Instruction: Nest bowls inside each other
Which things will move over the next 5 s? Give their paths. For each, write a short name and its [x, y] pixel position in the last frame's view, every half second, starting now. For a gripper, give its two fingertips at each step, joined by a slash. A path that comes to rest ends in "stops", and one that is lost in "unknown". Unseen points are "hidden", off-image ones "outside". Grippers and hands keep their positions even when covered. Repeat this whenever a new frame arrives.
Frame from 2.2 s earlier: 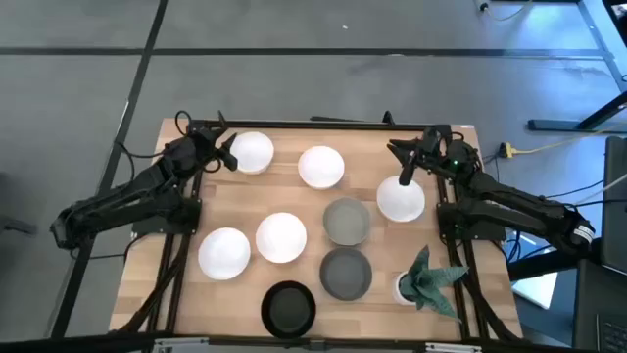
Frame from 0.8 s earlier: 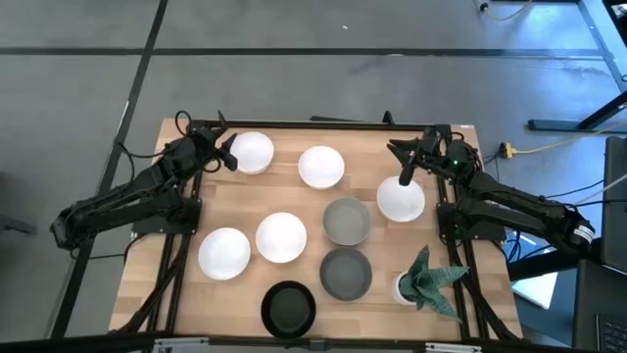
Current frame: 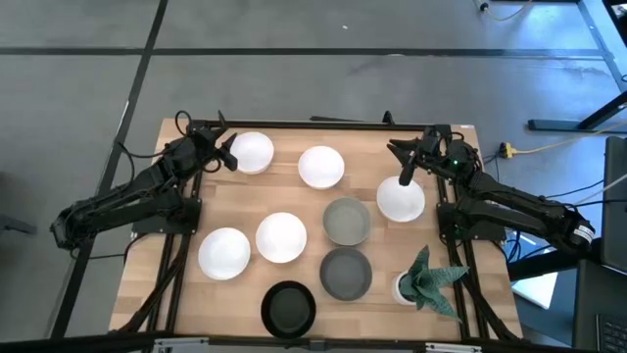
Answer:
robot's right gripper: [387, 144]/[389, 140] [389, 140]/[391, 136] [392, 135]/[395, 130] [392, 135]/[399, 126] [388, 139]/[399, 126] [398, 162]/[410, 152] [404, 185]/[417, 177] [404, 187]/[415, 181] [405, 186]/[414, 181] [407, 188]/[412, 185] [391, 185]/[394, 182]

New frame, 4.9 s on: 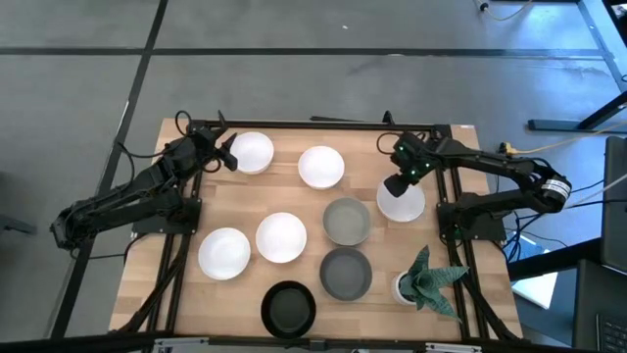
white bowl: [401, 198] [401, 198] [401, 198] [401, 198] [402, 197] [402, 195] [402, 195] [402, 195] [402, 197] [395, 194] [386, 193]
robot's right gripper: [392, 188]/[396, 185] [393, 182]/[396, 178] [404, 181]/[406, 175] [406, 187]/[408, 181] [403, 188]/[405, 183] [395, 178]/[398, 175] [394, 177]/[396, 173] [397, 173]/[399, 169] [399, 180]/[401, 175] [400, 178]/[400, 177] [398, 169]/[398, 168]

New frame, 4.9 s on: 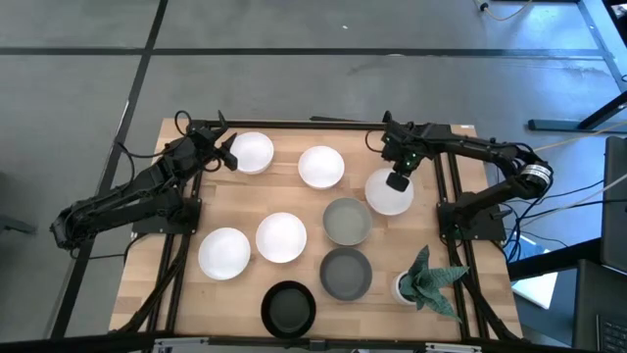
white bowl: [389, 191] [373, 201] [357, 210] [354, 220] stops
white bowl: [321, 167] [321, 167] [321, 167] [321, 167] [321, 167] [321, 167] [321, 167] [321, 168] [327, 165] [326, 152] [330, 170]
robot's right gripper: [398, 172]/[398, 172] [382, 167]/[382, 167] [361, 190]/[361, 190] [356, 199]/[356, 199] [352, 197]/[352, 193] [341, 186]/[340, 175] [331, 184]/[329, 174] [332, 192]/[329, 183] [330, 186]/[330, 185] [332, 175]/[332, 175] [338, 190]/[338, 189]

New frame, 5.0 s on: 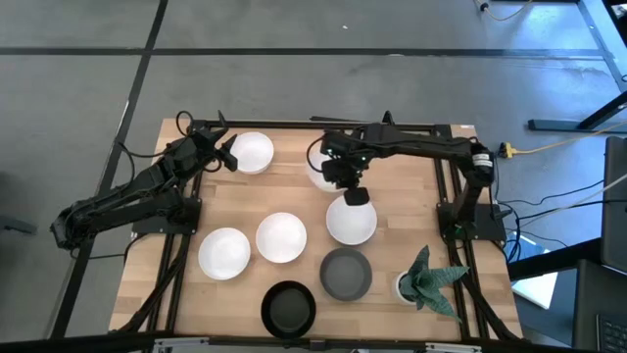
white bowl: [352, 220] [352, 220] [351, 220] [351, 219] [351, 216] [353, 205] stops
white bowl: [330, 170] [345, 179] [350, 194] [349, 213] [351, 210] [353, 201] stops
robot's left gripper: [229, 129]/[236, 135] [229, 130]/[236, 135] [229, 130]/[236, 135] [229, 130]/[236, 135] [229, 131]/[236, 137] [229, 132]/[236, 138] [229, 132]/[236, 138] [229, 131]/[236, 137] [232, 134]/[239, 140] [252, 155]/[256, 163] [253, 162]/[257, 170]
robot's right gripper: [338, 190]/[338, 189] [351, 202]/[351, 202] [356, 218]/[356, 218] [355, 235]/[355, 235] [356, 228]/[356, 228] [352, 222]/[352, 220] [347, 218]/[347, 215] [336, 206]/[335, 202] [342, 175]/[343, 171] [348, 153]/[349, 150] [345, 153]/[347, 150]

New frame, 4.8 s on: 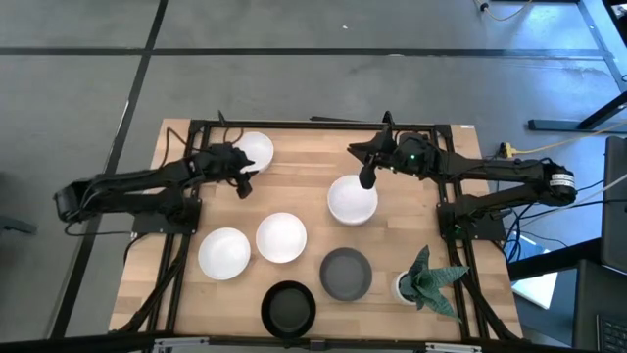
white bowl: [251, 153] [251, 153] [251, 153] [250, 151] [244, 151] [252, 146] [282, 143] [309, 150] [330, 163] [343, 179] [346, 189]
robot's left gripper: [256, 164]/[259, 172] [253, 164]/[257, 172] [253, 166]/[256, 174] [251, 165]/[254, 170] [252, 169]/[252, 169] [262, 165]/[262, 165] [286, 162]/[286, 162] [320, 176]/[320, 176] [323, 182]/[323, 182] [334, 202]/[334, 202] [343, 208]/[343, 208]
robot's right gripper: [347, 150]/[348, 147] [345, 154]/[347, 150] [346, 154]/[347, 151] [346, 156]/[348, 152] [347, 156]/[348, 153] [348, 153]/[350, 150] [359, 147]/[361, 144] [370, 153]/[371, 150] stops

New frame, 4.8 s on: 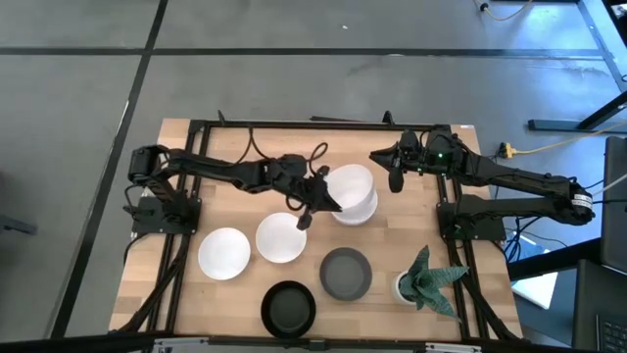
white bowl: [353, 201] [343, 197] [336, 194] stops
white bowl: [353, 199] [343, 195] [336, 192] stops
white bowl: [349, 188] [342, 189] [336, 190] stops
robot's left gripper: [341, 209]/[341, 209] [344, 210]/[344, 210] [334, 209]/[334, 209] [338, 205]/[338, 207] [339, 199]/[338, 207] [325, 174]/[325, 184] [294, 174]/[295, 184] [285, 199]/[285, 209] [286, 207]/[285, 216] [285, 211]/[284, 220] [285, 207]/[285, 210]

